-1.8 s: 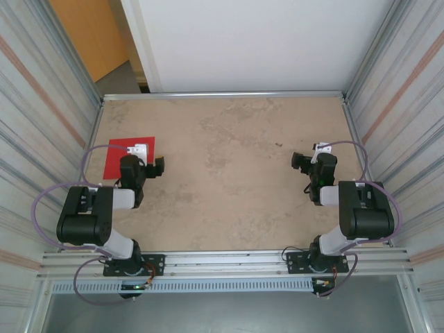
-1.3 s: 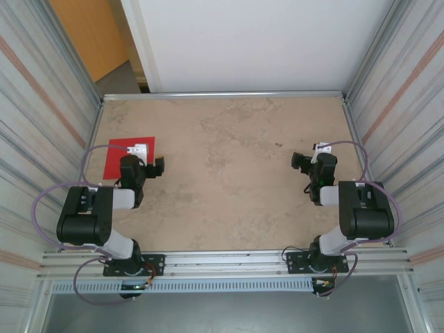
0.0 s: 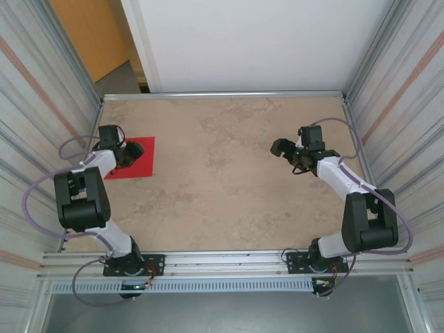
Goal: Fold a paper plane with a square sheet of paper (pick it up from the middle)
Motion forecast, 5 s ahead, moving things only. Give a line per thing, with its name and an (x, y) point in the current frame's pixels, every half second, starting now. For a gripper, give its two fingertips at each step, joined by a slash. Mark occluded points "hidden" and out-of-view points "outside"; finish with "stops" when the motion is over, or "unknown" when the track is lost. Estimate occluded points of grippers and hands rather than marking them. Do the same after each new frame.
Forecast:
red square paper: (130, 157) (131, 157) (167, 163) (213, 178) (227, 185) (228, 184) (232, 186) (235, 188) (235, 186) stops
robot's left gripper: (137, 155)/(142, 151) (140, 157)/(140, 157) (168, 161)/(169, 160) (231, 187)/(231, 187) (211, 178)/(214, 177) (203, 184)/(210, 181) (211, 188)/(217, 185) (217, 185)/(220, 184) (219, 189)/(221, 188) (221, 188)/(223, 187) (222, 187)/(227, 184)
robot's right gripper: (275, 148)/(292, 158) (272, 148)/(287, 158) (276, 145)/(290, 157) (265, 150)/(280, 160) (236, 163)/(240, 164) (232, 163)/(234, 163) (250, 171)/(252, 172) (255, 165)/(257, 166) (250, 181)/(252, 182) (246, 180)/(249, 181) (243, 179)/(246, 180)

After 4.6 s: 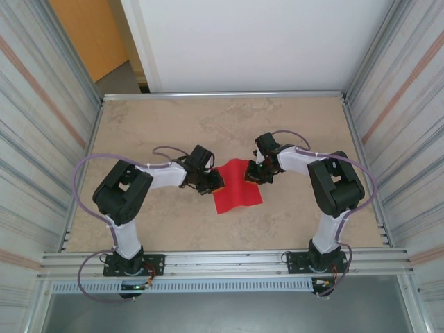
red square paper: (236, 185) (235, 183) (233, 184) (230, 185) (226, 174) (228, 160) (229, 154) (240, 153) (240, 163) (230, 175) (226, 176)
robot's left gripper: (221, 188)/(223, 187) (222, 186)/(228, 183) (221, 184)/(232, 177) (220, 185)/(228, 180) (219, 176)/(222, 174) (224, 154)/(226, 153) (223, 153)/(224, 152) (212, 159)/(218, 152) (194, 165)/(203, 155) (194, 178)/(205, 169) (212, 180)/(224, 175)
robot's right gripper: (246, 180)/(248, 181) (243, 179)/(245, 180) (239, 180)/(242, 181) (230, 182)/(233, 183) (245, 160)/(253, 166) (238, 152)/(245, 159) (239, 152)/(241, 154) (247, 148)/(247, 148) (248, 145)/(249, 145) (224, 164)/(225, 165) (234, 172)/(234, 172)

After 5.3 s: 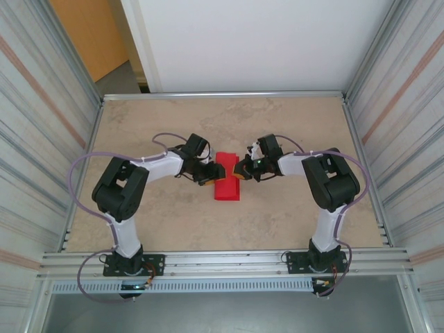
robot's left gripper: (215, 181)/(224, 178) (214, 182)/(222, 179) (213, 185)/(224, 183) (213, 185)/(226, 184) (212, 186)/(226, 185) (212, 186)/(226, 185) (213, 186)/(226, 185) (212, 186)/(226, 185) (214, 182)/(227, 181) (224, 166)/(229, 165) (232, 177)/(233, 176)
robot's right gripper: (232, 172)/(232, 173) (241, 167)/(245, 171) (250, 166)/(254, 169) (250, 168)/(255, 172) (247, 169)/(252, 173) (235, 175)/(236, 176) (236, 173)/(237, 174) (233, 177)/(234, 178) stops

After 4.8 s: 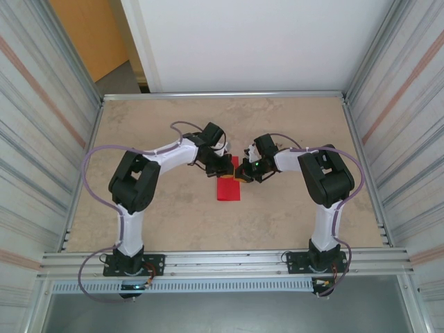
robot's left gripper: (232, 175)/(233, 175) (227, 181)/(228, 181) (208, 174)/(209, 174) (228, 173)/(229, 172) (205, 167)/(205, 167) (229, 169)/(229, 169) (208, 157)/(208, 157) (225, 159)/(226, 158) (221, 159)/(221, 159) (210, 153)/(210, 152) (226, 182)/(227, 182)

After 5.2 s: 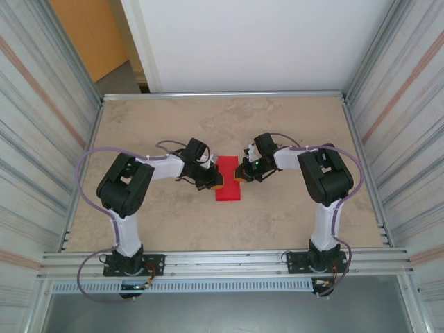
robot's left gripper: (223, 185)/(224, 185) (208, 185)/(209, 185) (222, 194)/(222, 194) (210, 199)/(210, 198) (222, 199)/(222, 199) (208, 195)/(211, 194) (222, 175)/(226, 172) (228, 173)/(231, 171) (225, 176)/(228, 174) stops
robot's right gripper: (236, 180)/(236, 180) (236, 180)/(236, 180) (236, 180)/(236, 180) (236, 180)/(236, 180) (235, 180)/(236, 180) (236, 176)/(239, 177) (246, 183)/(254, 188) (245, 188)/(253, 193) (241, 191)/(247, 195) (240, 193)/(246, 197) (239, 193)/(243, 196)

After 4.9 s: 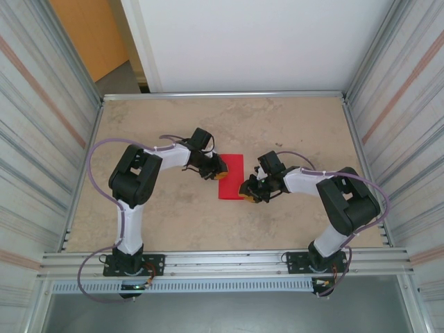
robot's right gripper: (239, 193)/(244, 196) (240, 191)/(241, 192) (242, 192)/(243, 192) (236, 186)/(236, 187) (230, 181)/(230, 182) stops

